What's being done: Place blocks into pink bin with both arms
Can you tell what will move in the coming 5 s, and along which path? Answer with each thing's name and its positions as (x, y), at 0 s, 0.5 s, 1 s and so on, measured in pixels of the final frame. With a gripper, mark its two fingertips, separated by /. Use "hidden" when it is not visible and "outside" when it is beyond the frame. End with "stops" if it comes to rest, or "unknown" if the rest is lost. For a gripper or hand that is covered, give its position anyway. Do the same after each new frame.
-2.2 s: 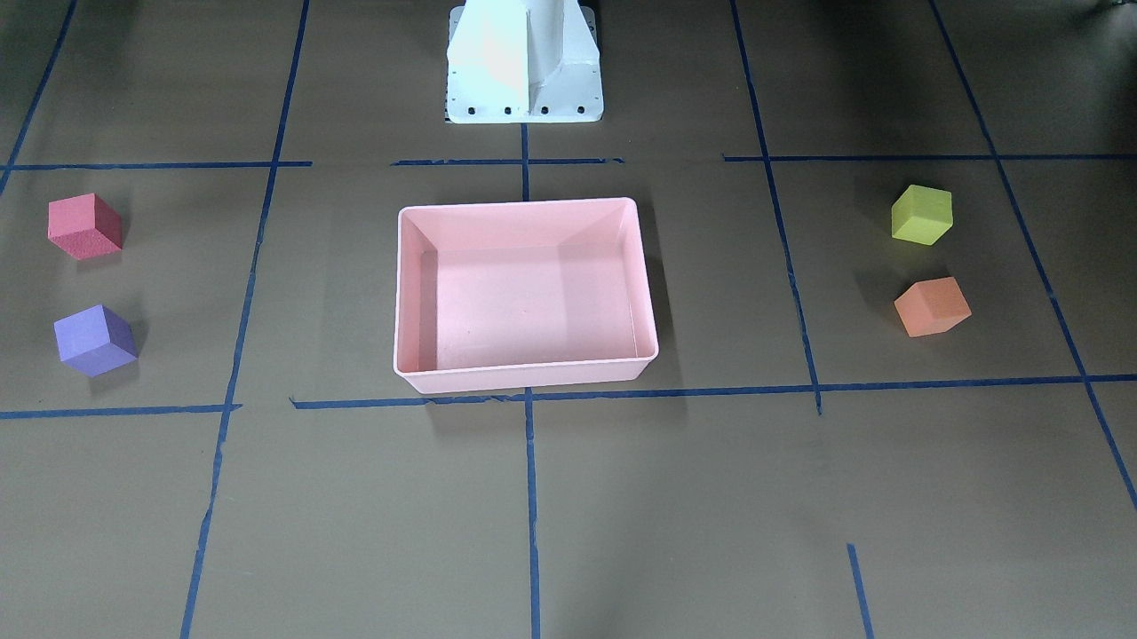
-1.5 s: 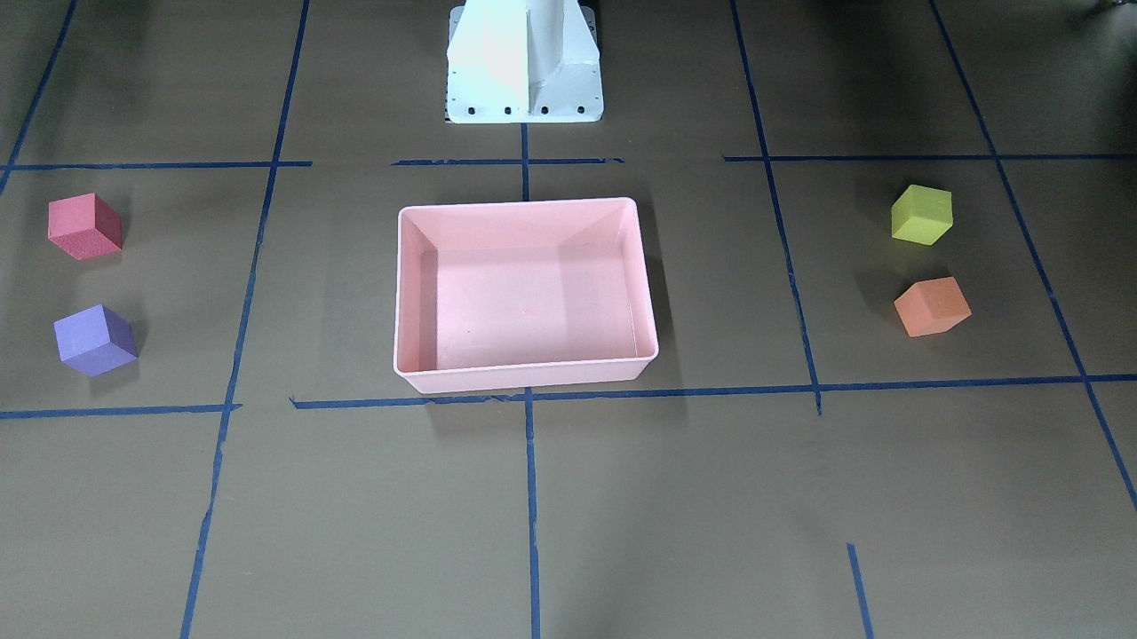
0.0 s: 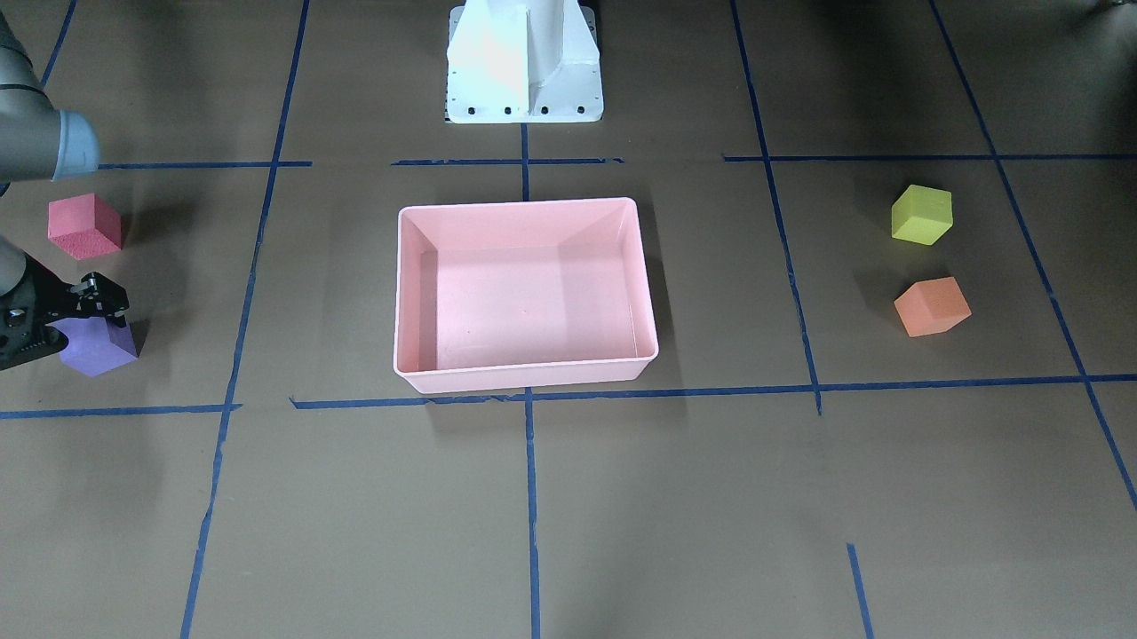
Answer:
purple block: (96, 339) (120, 342) (144, 345) (268, 321) (451, 280) (496, 284) (522, 289) stops
orange block: (933, 305) (933, 305) (933, 305) (933, 305) (933, 305) (933, 305) (933, 305) (933, 305) (933, 305) (927, 307) (897, 319)
robot's left gripper: outside outside outside outside outside outside/(1098, 236) (1069, 285)/(1008, 285) (1014, 298)/(963, 306) (979, 298)/(928, 307) (938, 297)/(888, 303) (918, 301)/(888, 304)
robot's right gripper: (122, 323)/(51, 346) (134, 336)/(89, 353) (155, 334)/(107, 351) (298, 321)/(248, 329) (479, 277)/(431, 272) (554, 265)/(484, 252) (485, 286)/(409, 282) (370, 317)/(284, 322) (303, 334)/(213, 344) (291, 336)/(200, 346) (289, 333)/(198, 343)

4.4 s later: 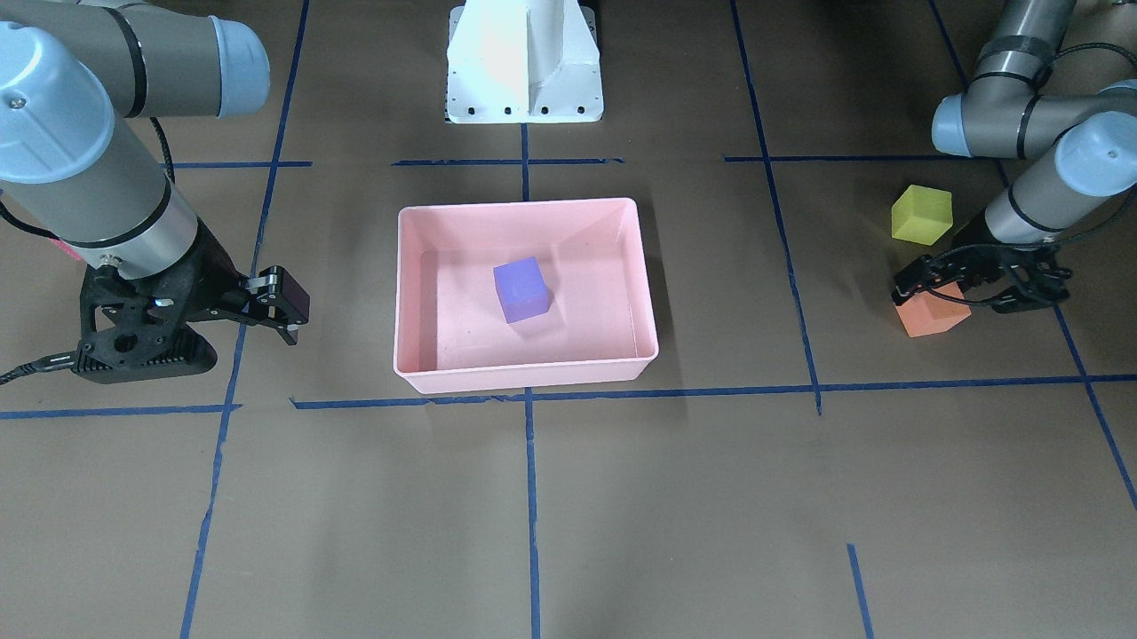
orange block: (933, 305) (902, 317) (872, 329) (842, 340) (693, 329) (582, 321) (598, 329) (615, 336) stops
red block: (85, 225) (85, 225) (85, 225) (85, 225) (85, 225) (85, 225) (85, 225) (85, 225) (89, 226) (106, 227) (204, 231)
robot's left gripper: (944, 297)/(893, 303) (919, 300)/(887, 304) (910, 316)/(879, 319) (845, 329)/(811, 332) (662, 300)/(624, 305) (610, 268)/(545, 273) (609, 266)/(542, 271) (608, 265)/(542, 270) (608, 263)/(541, 268) (620, 257)/(553, 259) (709, 243)/(640, 230)
robot's right gripper: (292, 336)/(201, 346) (289, 334)/(199, 343) (268, 322)/(177, 333) (145, 285)/(52, 304) (1, 244)/outside (1, 221)/outside (77, 211)/(6, 224) (100, 220)/(33, 232) (116, 220)/(53, 232) (128, 222)/(86, 232) (207, 236)/(163, 244)

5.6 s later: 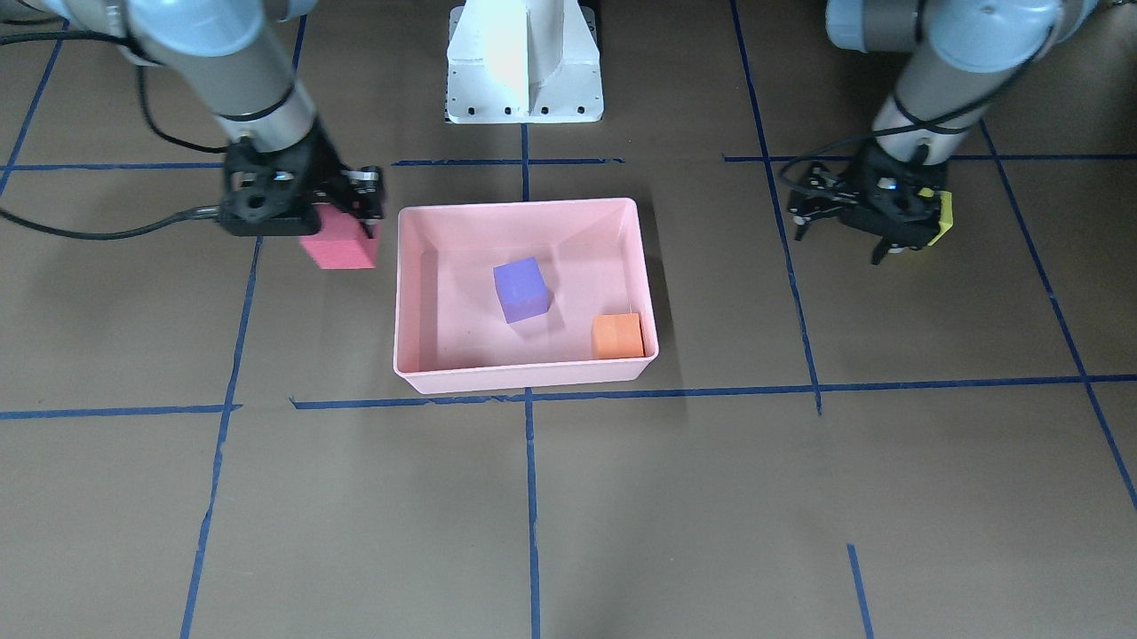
red block: (338, 236) (437, 250) (462, 279) (449, 305) stops
yellow block: (922, 215) (922, 215) (922, 215) (922, 215) (922, 215) (914, 214) (883, 211) (851, 207) (758, 201) (633, 206) (599, 270)
robot's left gripper: (866, 262)/(797, 240) (946, 243)/(882, 222) (981, 218)/(921, 205) (985, 219)/(926, 209) (965, 218)/(909, 208) (938, 220)/(884, 211) (907, 214)/(873, 207) (884, 209)/(849, 202) (772, 204)/(732, 202) (637, 196)/(593, 198) (654, 196)/(584, 196)
robot's right gripper: (372, 232)/(324, 233) (483, 233)/(435, 228) (507, 228)/(436, 222) (488, 225)/(417, 219) (478, 224)/(408, 218) (471, 228)/(401, 221) (472, 223)/(401, 218) (433, 224)/(360, 224) (313, 235)/(232, 246) (135, 245)/(45, 268) (11, 224)/outside

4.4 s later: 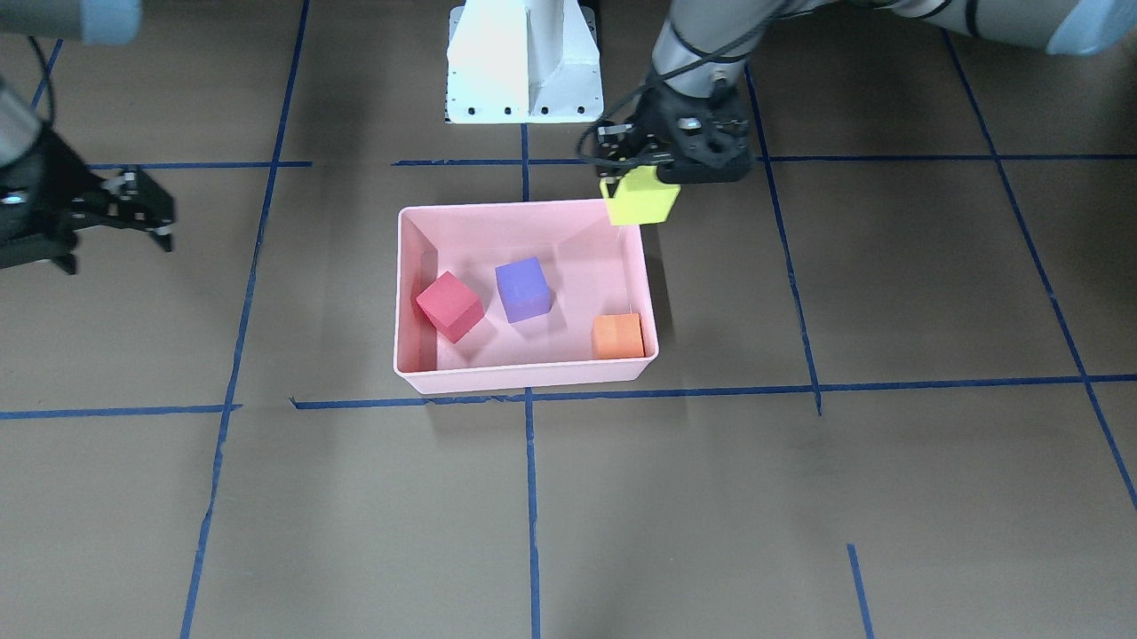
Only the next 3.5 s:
yellow block: (640, 193) (605, 258) (581, 304) stops
robot's left gripper: (652, 194)/(608, 196) (644, 195)/(573, 197) (731, 212)/(661, 203) (919, 267)/(841, 248) outside/(1070, 232) outside outside outside
robot's right gripper: (166, 245)/(78, 267) (31, 232)/outside outside outside outside stops

